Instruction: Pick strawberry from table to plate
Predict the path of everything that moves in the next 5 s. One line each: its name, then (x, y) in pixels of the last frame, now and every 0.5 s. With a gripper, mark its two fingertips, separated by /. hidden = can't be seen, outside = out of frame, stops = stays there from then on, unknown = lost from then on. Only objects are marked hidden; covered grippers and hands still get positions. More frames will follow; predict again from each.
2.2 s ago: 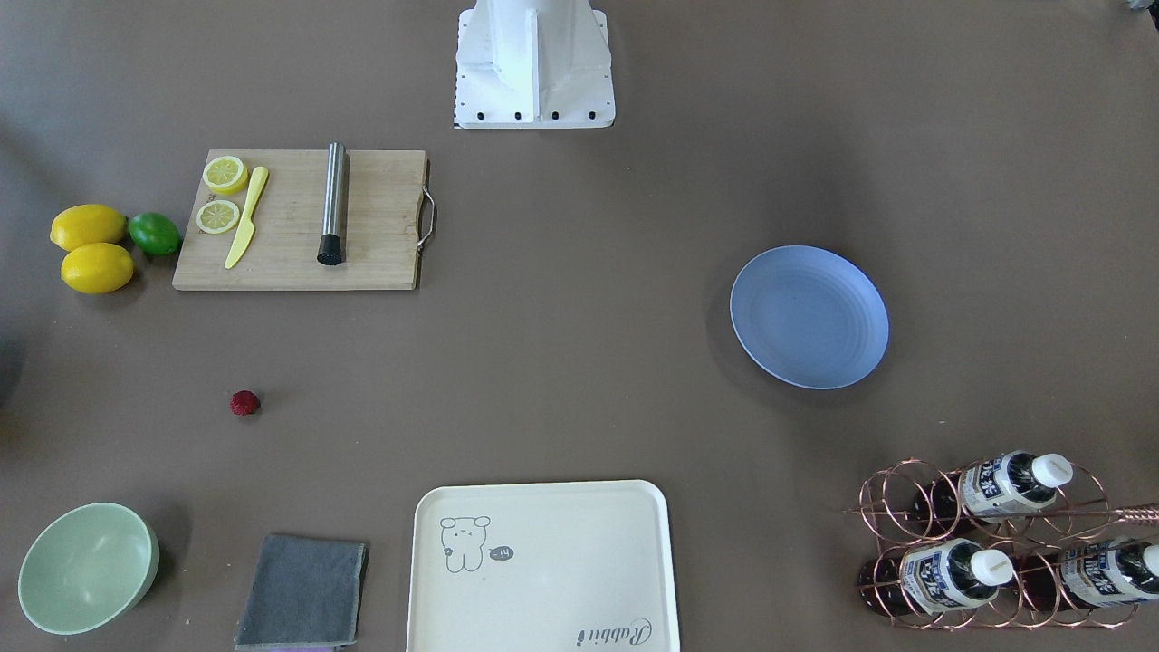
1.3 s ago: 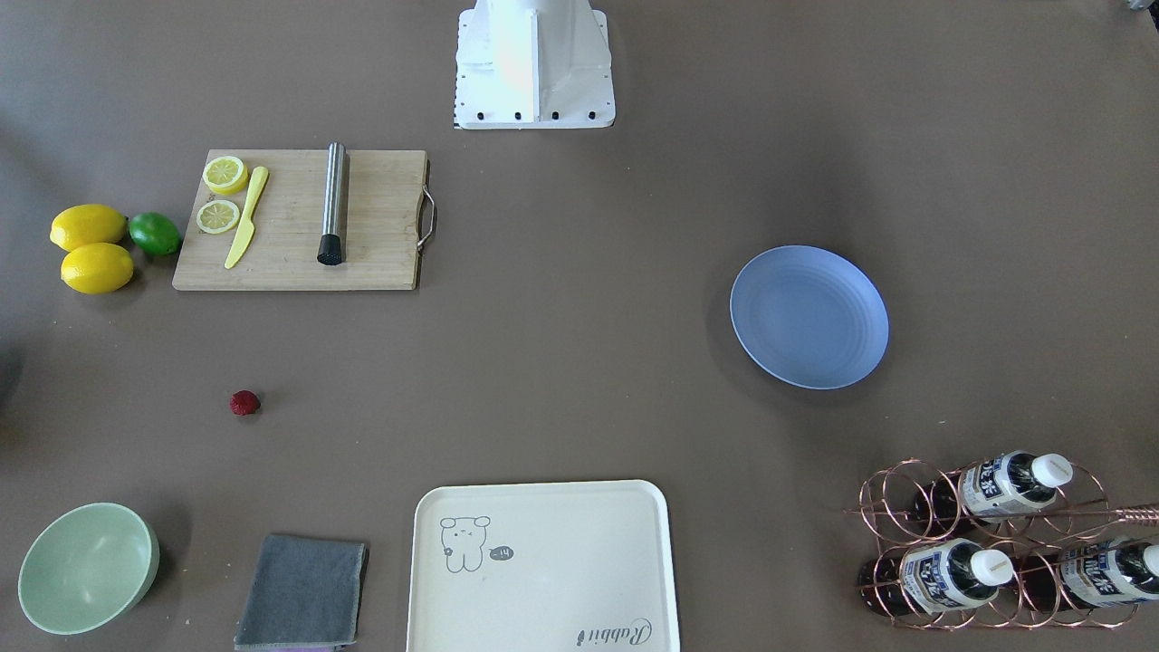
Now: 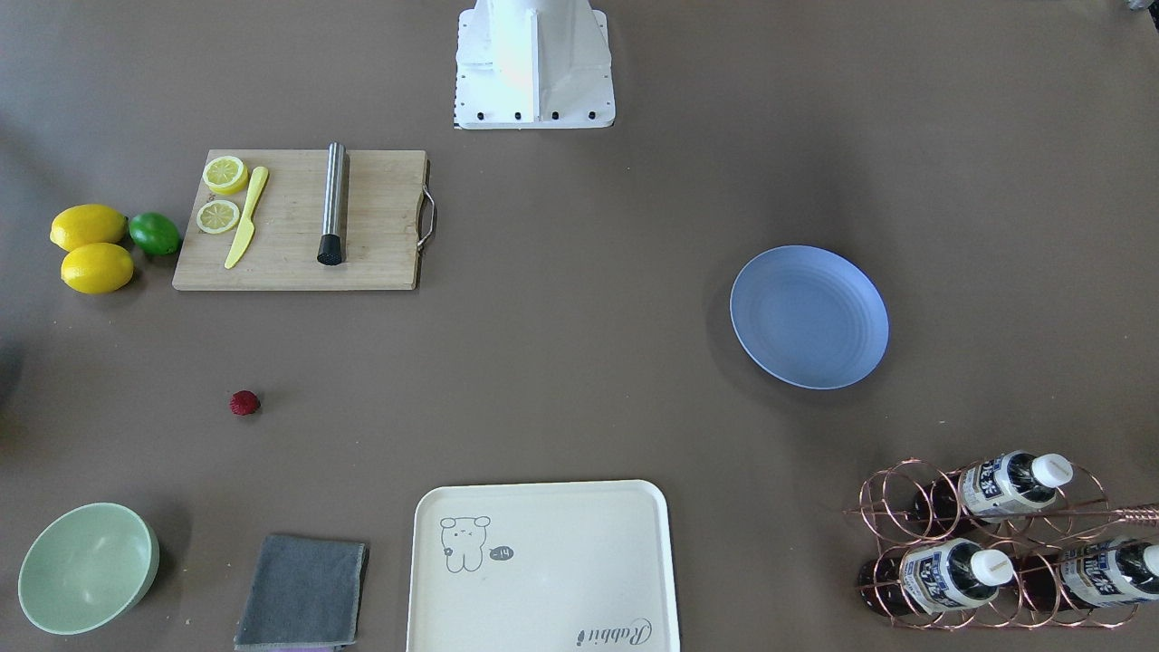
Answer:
robot's left gripper: outside outside outside outside outside outside outside (1121, 327)/(1053, 313) (994, 331)/(935, 322) (929, 328)/(873, 319) (922, 333)/(867, 324)
robot's right gripper: outside outside outside outside outside outside outside outside outside (34, 390)/outside (69, 390)/outside

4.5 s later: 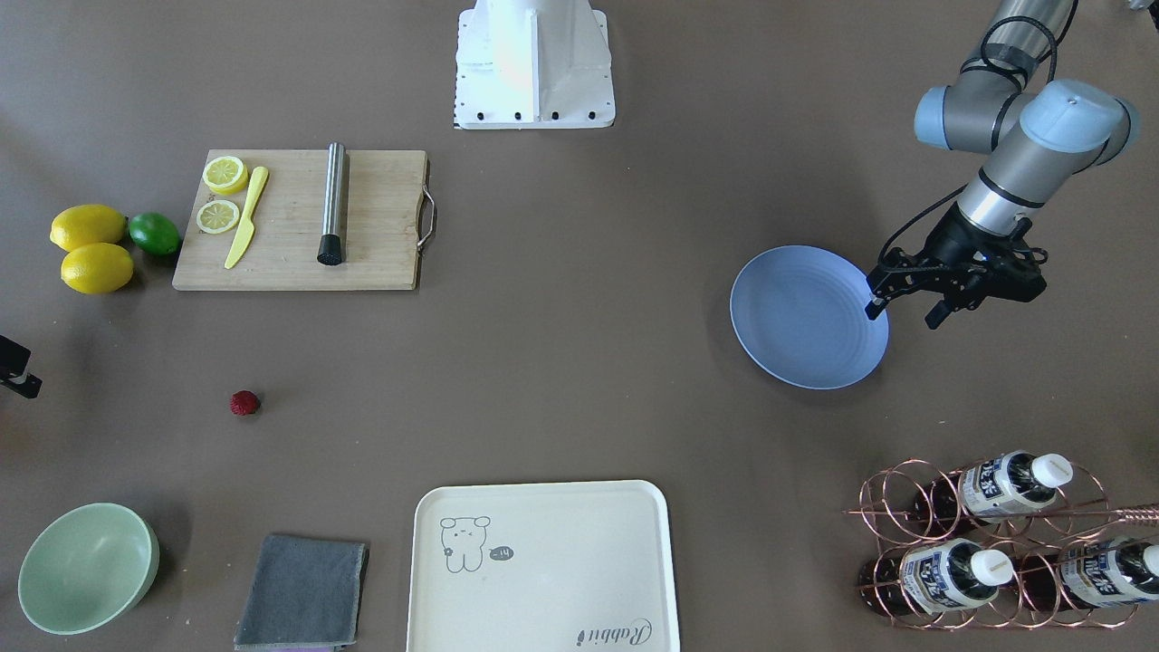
blue plate: (809, 317) (808, 317) (806, 317) (802, 317) (787, 314) (727, 319) (664, 320) (598, 298) (554, 281) (533, 269) (516, 260)
robot's left gripper: (930, 328)/(873, 319) (922, 333)/(867, 324) (900, 331)/(852, 323) (875, 330)/(853, 325) (860, 322)/(856, 321) (833, 330)/(830, 329) (743, 328)/(740, 328) (678, 303)/(675, 303) (611, 270)/(608, 269) (587, 257)/(584, 257) (590, 258)/(587, 258)
robot's right gripper: (34, 390)/outside (68, 390)/outside (90, 390)/(15, 401) (95, 390)/(20, 401) (97, 389)/(22, 400) (110, 392)/(35, 403) (167, 402)/(91, 411) (233, 390)/(161, 400) (254, 380)/(184, 390) (262, 378)/(193, 387) (270, 384)/(202, 393)

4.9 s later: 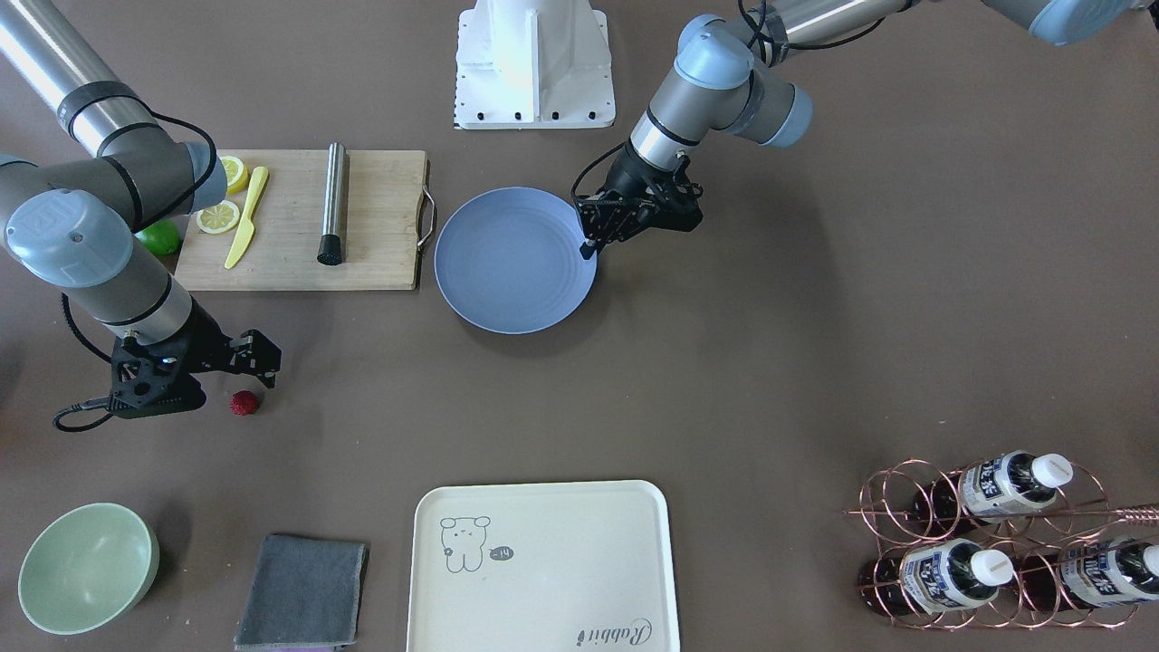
red strawberry: (244, 402) (244, 402) (244, 402) (243, 402) (241, 402) (258, 382) (284, 350) (392, 298) (468, 263) (502, 248) (514, 253)
robot's left gripper: (590, 258)/(587, 257) (593, 260)/(589, 260) (613, 264)/(580, 261) (622, 261)/(573, 256) (632, 272)/(581, 265) (717, 320)/(659, 308) (913, 336)/(842, 311) (1081, 338)/(1002, 314) outside/(1156, 305) outside outside
robot's right gripper: (270, 383)/(201, 392) (271, 387)/(203, 396) (278, 395)/(209, 404) (273, 401)/(210, 408) (257, 405)/(233, 409) (257, 396)/(232, 399) (294, 356)/(268, 359) (406, 302)/(380, 305) (499, 255)/(475, 259) (522, 247)/(500, 250) (530, 267)/(508, 271)

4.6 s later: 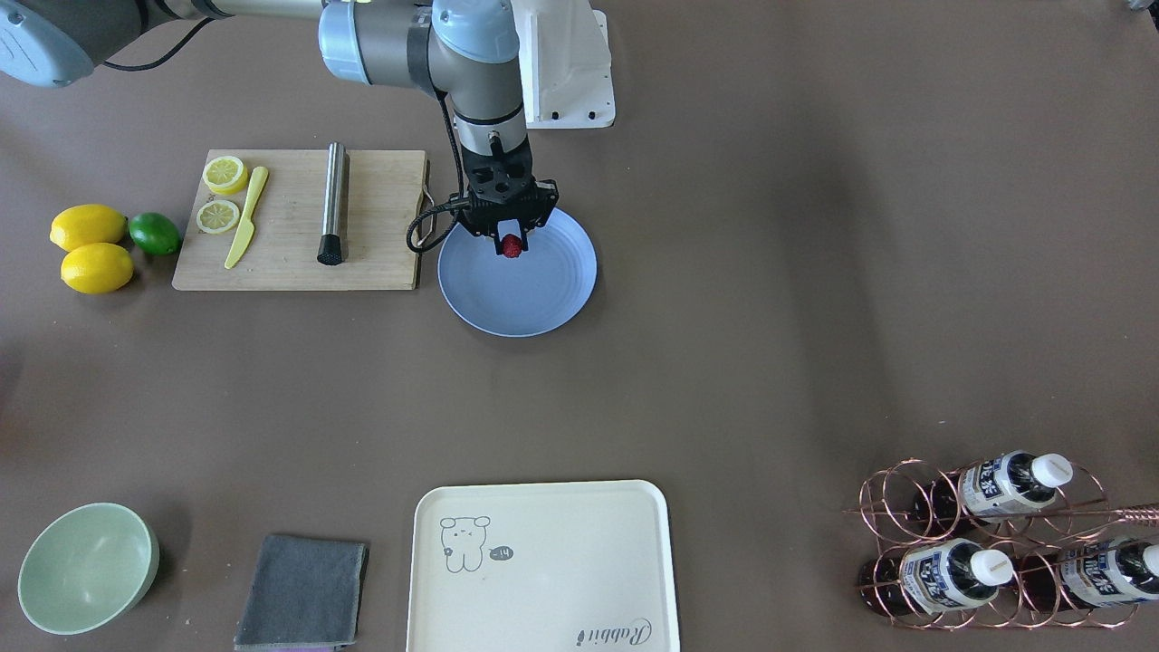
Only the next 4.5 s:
red strawberry: (511, 244) (515, 256) (519, 267) (523, 277) stops
robot's right gripper: (524, 251)/(502, 254) (531, 274)/(511, 278) (530, 281)/(508, 285) (538, 272)/(479, 279) (430, 271)/(354, 273) (104, 296)/(9, 303) outside outside outside outside

